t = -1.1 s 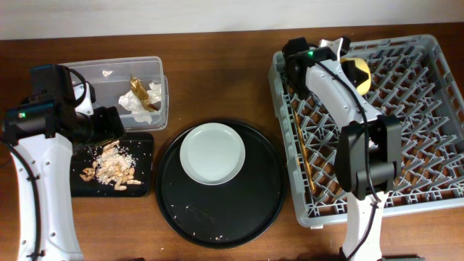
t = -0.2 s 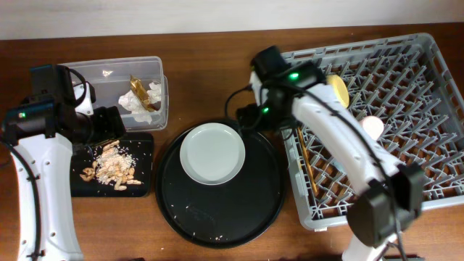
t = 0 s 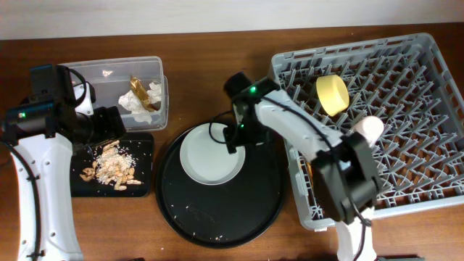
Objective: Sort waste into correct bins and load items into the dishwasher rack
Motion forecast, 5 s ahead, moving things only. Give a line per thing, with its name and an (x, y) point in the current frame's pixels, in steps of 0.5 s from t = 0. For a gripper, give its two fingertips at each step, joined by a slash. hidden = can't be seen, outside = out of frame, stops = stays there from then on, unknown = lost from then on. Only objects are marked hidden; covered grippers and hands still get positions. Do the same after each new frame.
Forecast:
pale grey plate: (212, 154) (246, 118) (281, 98) (302, 100) stops
robot's left gripper: (92, 140)/(124, 128) (92, 140)/(124, 128) (92, 140)/(124, 128) (91, 140)/(124, 128) (123, 137)/(161, 132) (130, 175)/(168, 172) (130, 174)/(168, 171) (131, 175)/(168, 172) (131, 175)/(168, 172) (119, 163)/(158, 160) (125, 165)/(164, 166)
robot's right gripper: (231, 152)/(256, 148) (242, 157)/(242, 157) (353, 85)/(353, 85) (304, 110)/(332, 112) (331, 121)/(370, 125) (334, 161)/(375, 161) (334, 160)/(375, 159) (320, 158)/(358, 152) stops

